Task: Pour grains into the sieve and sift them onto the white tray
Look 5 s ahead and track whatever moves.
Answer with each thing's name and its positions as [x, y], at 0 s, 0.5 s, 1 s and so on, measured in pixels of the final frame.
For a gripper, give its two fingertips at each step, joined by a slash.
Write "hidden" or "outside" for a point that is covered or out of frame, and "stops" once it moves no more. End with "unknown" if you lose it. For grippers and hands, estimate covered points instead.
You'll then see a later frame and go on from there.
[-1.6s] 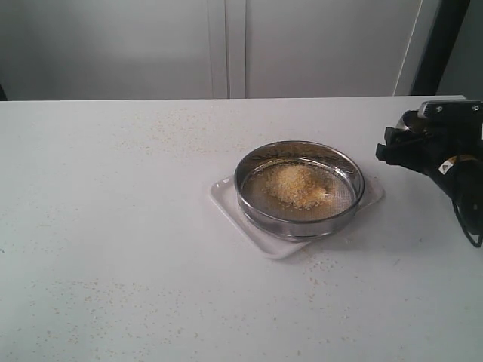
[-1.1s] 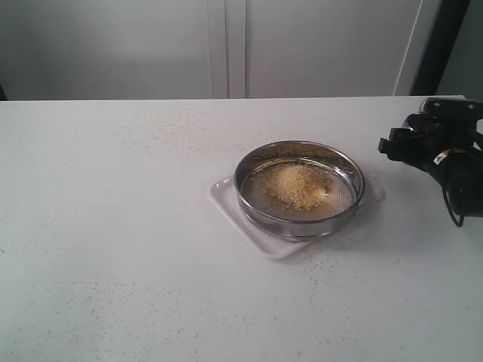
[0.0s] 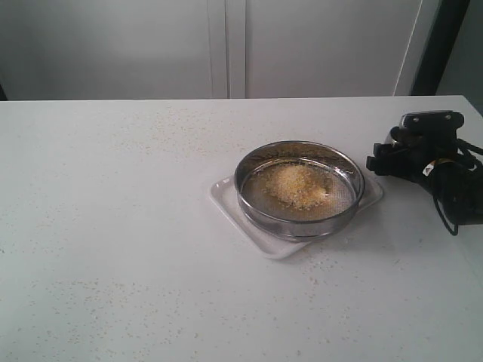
robot's right gripper: [379, 148]/[424, 147] [375, 152]/[427, 148] [379, 125]/[436, 121] [393, 103]/[448, 102] [432, 116]/[442, 116] [458, 140]/[458, 140] [479, 180]/[479, 180] outside outside outside outside

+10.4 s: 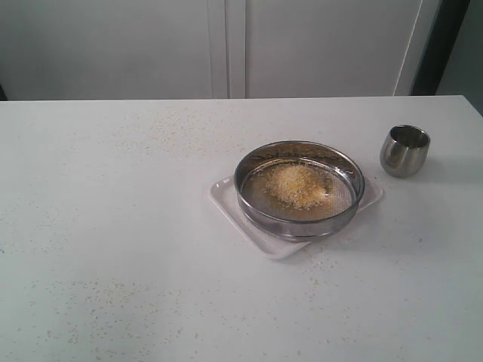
round metal sieve: [300, 190] [300, 190] [300, 190] [300, 190] [300, 190] [300, 190] [300, 190] [300, 190] [292, 191] [286, 195] [282, 190]
white rectangular tray: [297, 197] [297, 197] [297, 197] [297, 197] [297, 197] [297, 197] [297, 197] [297, 197] [290, 198] stops
robot's left gripper: outside outside [48, 137]/[51, 137] [139, 130]/[141, 130] [195, 140]/[198, 140] [226, 153]/[233, 152] [222, 173]/[248, 171] [224, 179]/[249, 175] [221, 182]/[246, 178] [228, 180]/[236, 179] [229, 175]/[237, 173]

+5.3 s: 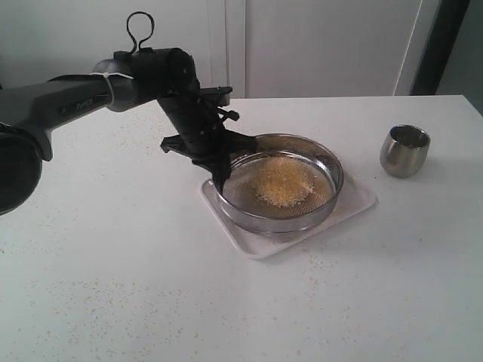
round metal sieve: [279, 183] [291, 164] [276, 176] [280, 161] [288, 152] [288, 171] [279, 161] [294, 149] [279, 162] [280, 171] [280, 179]
robot's left gripper: [221, 166]/[229, 165] [233, 152]/[241, 149] [221, 152]/[230, 152] [228, 144]/[236, 143] [233, 137]/[240, 135] [235, 146]/[242, 145] [226, 141]/[234, 140] [237, 132]/[244, 131] [221, 146]/[229, 144] [222, 150]/[230, 148] [219, 158]/[227, 156]

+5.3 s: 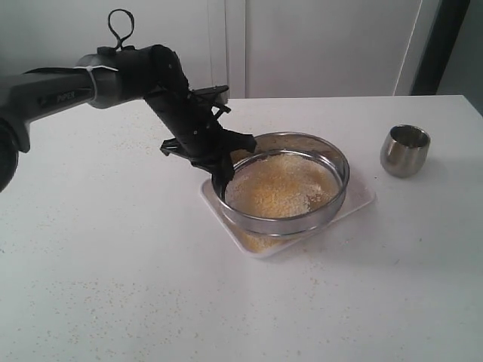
round metal sieve: [281, 184] [281, 182] [282, 180] [289, 167] [285, 156] [281, 159] [282, 168] [288, 165] [289, 159] [301, 157] [299, 165]
robot's left gripper: [224, 167]/[232, 165] [227, 159]/[235, 156] [227, 154]/[235, 152] [221, 155]/[229, 154] [231, 140]/[238, 138] [233, 139]/[241, 138] [237, 143]/[242, 142] [235, 144]/[241, 144] [239, 135]/[245, 134] [249, 137]/[254, 136] [226, 139]/[232, 139]

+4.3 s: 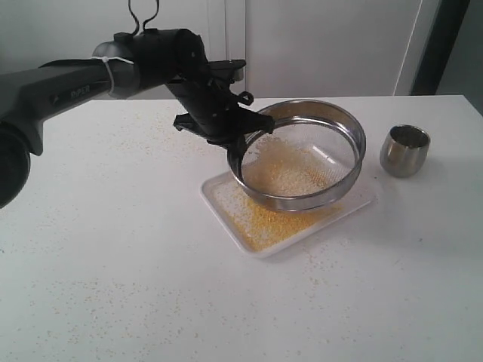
round metal sieve: [297, 155] [308, 160] [287, 173] [284, 175] [282, 177] [286, 172] [293, 165] [297, 171] [299, 173] [305, 160] [300, 164]
robot's left gripper: [240, 140]/[246, 139] [247, 138]/[254, 137] [235, 146]/[242, 146] [229, 146]/[235, 146] [229, 137]/[235, 138] [235, 131]/[241, 130] [222, 149]/[228, 149] [235, 154]/[242, 154] [253, 122]/[259, 122] [236, 153]/[242, 153] [260, 126]/[266, 127]

